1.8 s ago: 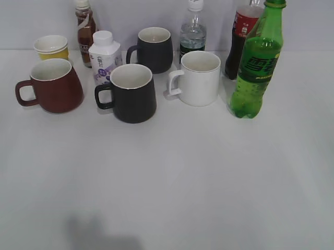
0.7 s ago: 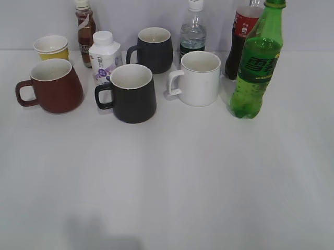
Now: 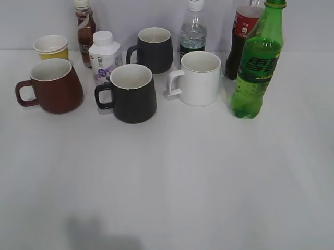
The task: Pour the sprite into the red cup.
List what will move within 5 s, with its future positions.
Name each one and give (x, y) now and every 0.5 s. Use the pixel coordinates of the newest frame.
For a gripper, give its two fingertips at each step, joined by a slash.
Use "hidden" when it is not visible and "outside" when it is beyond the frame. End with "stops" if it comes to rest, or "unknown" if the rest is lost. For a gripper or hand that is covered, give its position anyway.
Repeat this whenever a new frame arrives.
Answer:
red mug: (54, 86) (54, 86) (54, 86) (54, 86) (54, 86) (56, 84) (57, 82) (49, 82) (36, 85) (37, 98) (65, 118)
green Sprite bottle: (257, 64) (257, 64) (257, 64) (257, 64) (257, 64) (257, 64) (257, 64) (258, 63) (258, 63) (260, 62) (263, 58)
robot's left gripper: outside outside outside outside (4, 99)/(21, 100) (16, 88)/(32, 89) (31, 82)/(38, 82) (32, 83)/(36, 83) (6, 75)/(11, 76) (9, 83)/(13, 84) (42, 98)/(46, 100)
robot's right gripper: outside outside outside (324, 82)/outside (315, 77)/outside (316, 76)/outside (316, 76)/outside (301, 81)/(333, 73) (253, 96)/(283, 86) (237, 88)/(261, 81) (239, 76)/(261, 70)

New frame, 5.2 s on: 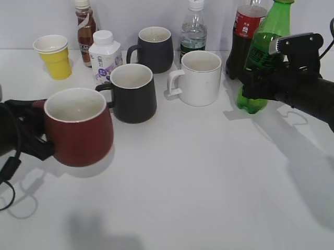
red mug: (77, 127) (101, 128) (126, 130) (148, 136) (163, 138) (175, 143) (184, 137) (189, 139) (189, 144) stops
green Sprite bottle: (265, 57) (256, 38) (248, 19) (237, 19) (232, 42) (231, 53) (230, 57) (230, 60) (231, 61) (232, 59) (232, 58)
robot's left gripper: (57, 104)/(60, 106) (80, 114)/(84, 116) (101, 100)/(104, 103) (145, 105)/(147, 108) (154, 113)/(156, 116) (164, 110)/(167, 113) (174, 103)/(177, 107) (176, 105)/(179, 108) (179, 108)/(181, 112) stops
robot's right gripper: (241, 75)/(259, 70) (239, 66)/(256, 56) (235, 20)/(252, 3) (220, 42)/(230, 18) (219, 57)/(221, 30) (220, 57)/(220, 31) (220, 57)/(220, 31) (222, 57)/(219, 32) (223, 56)/(219, 32) (224, 52)/(220, 28) (224, 51)/(221, 27)

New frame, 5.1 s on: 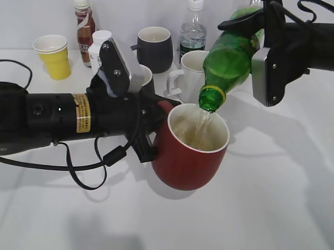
red mug: (189, 146) (190, 144) (192, 142) (192, 131) (157, 107) (93, 81) (31, 59) (35, 83) (45, 88) (50, 92) (52, 91)
green Sprite bottle: (232, 58) (232, 55) (231, 51) (232, 37) (248, 8) (265, 12) (279, 24) (274, 44) (274, 43) (271, 45) (262, 53)
robot's left gripper: (179, 109)/(182, 112) (179, 109)/(182, 112) (181, 106)/(183, 110) (180, 97)/(183, 100) (145, 81)/(148, 84) (67, 47)/(70, 49) (5, 51)/(9, 52) (15, 78)/(18, 78) (25, 82)/(29, 83) (22, 88)/(34, 90) (15, 97)/(29, 100)
robot's right gripper: (224, 51)/(221, 27) (224, 50)/(221, 26) (223, 50)/(222, 25) (222, 54)/(225, 27) (230, 25)/(246, 6) (248, 3)/outside (257, 41)/(276, 40) (252, 59)/(270, 56) (252, 58)/(270, 55) (249, 61)/(267, 57) (238, 71)/(255, 67)

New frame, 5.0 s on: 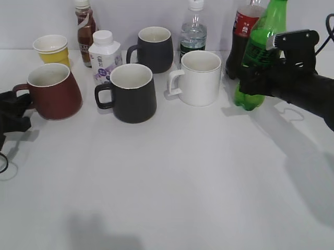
robot's left gripper: (15, 95)/(29, 98) (3, 97)/(18, 100) outside/(1, 89) outside outside outside stops
robot's right gripper: (239, 71)/(255, 67) (234, 72)/(260, 67) (241, 85)/(268, 82) (278, 87)/(305, 85) (311, 136)/outside outside outside stops

